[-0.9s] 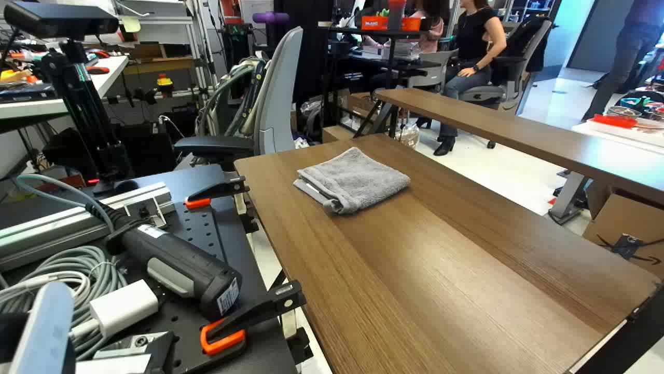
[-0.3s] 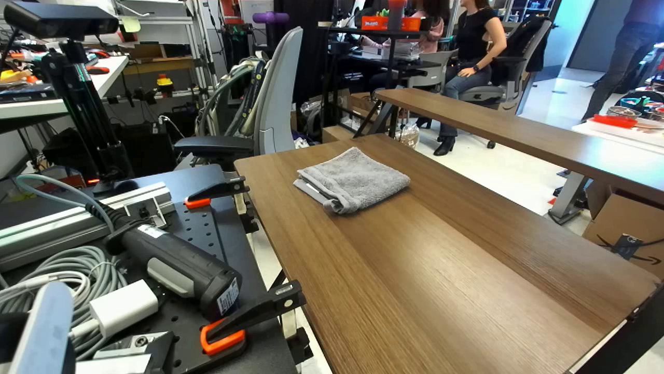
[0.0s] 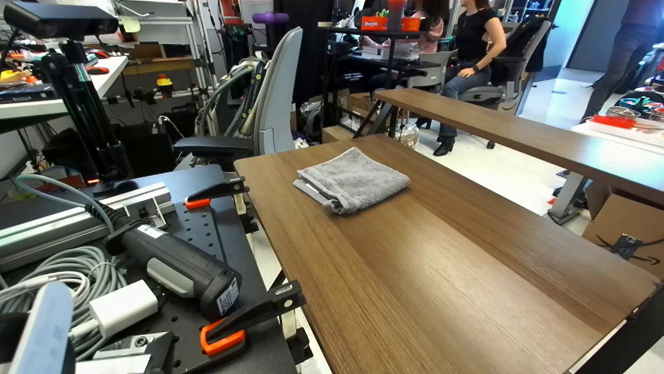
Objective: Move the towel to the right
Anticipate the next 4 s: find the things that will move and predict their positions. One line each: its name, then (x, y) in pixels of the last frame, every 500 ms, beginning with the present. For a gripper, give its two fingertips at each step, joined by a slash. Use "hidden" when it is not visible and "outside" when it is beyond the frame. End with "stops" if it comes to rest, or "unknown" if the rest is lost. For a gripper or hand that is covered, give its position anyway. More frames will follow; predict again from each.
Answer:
folded gray towel: (352, 182) (352, 182) (352, 182) (352, 182) (359, 183) (381, 199) (424, 242) (464, 293) (470, 293)
gripper: outside (314, 72)/(298, 59) (311, 154)/(304, 133) (329, 186)/(324, 164) (350, 197)/(344, 175) (365, 207)/(359, 184) (407, 259)/(401, 226) (443, 323)/(438, 273) (444, 266)/(434, 227)

